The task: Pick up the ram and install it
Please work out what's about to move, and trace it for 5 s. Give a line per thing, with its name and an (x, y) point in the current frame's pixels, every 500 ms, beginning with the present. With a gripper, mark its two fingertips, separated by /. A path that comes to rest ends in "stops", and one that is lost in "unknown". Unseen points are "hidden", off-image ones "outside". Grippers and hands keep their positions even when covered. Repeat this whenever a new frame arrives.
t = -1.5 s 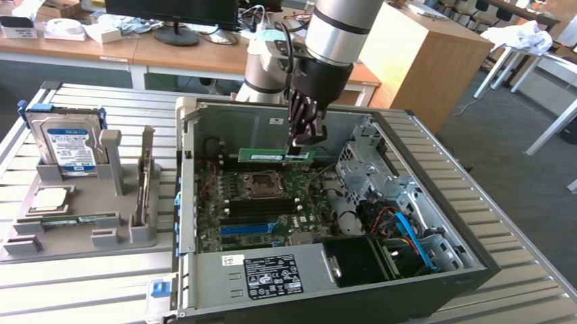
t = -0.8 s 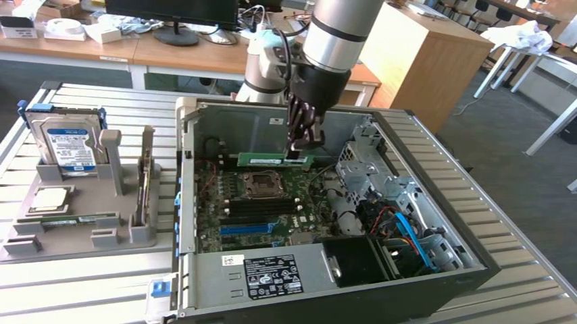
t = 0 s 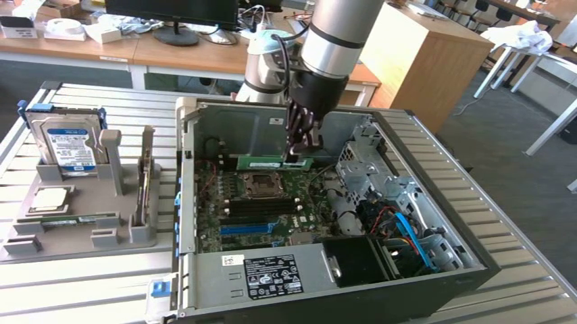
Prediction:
green RAM stick: (274, 164) (274, 166) (273, 168) (273, 171) (272, 173) (272, 175) (271, 177) (271, 179) (270, 181) stops
gripper: (289, 161)/(289, 162) (288, 164)/(288, 165) (287, 167)/(287, 167) (286, 169)/(287, 170) (286, 171)/(286, 172) (285, 173)/(285, 174) (284, 176)/(285, 176) (284, 178)/(284, 178) (283, 180)/(283, 180) stops

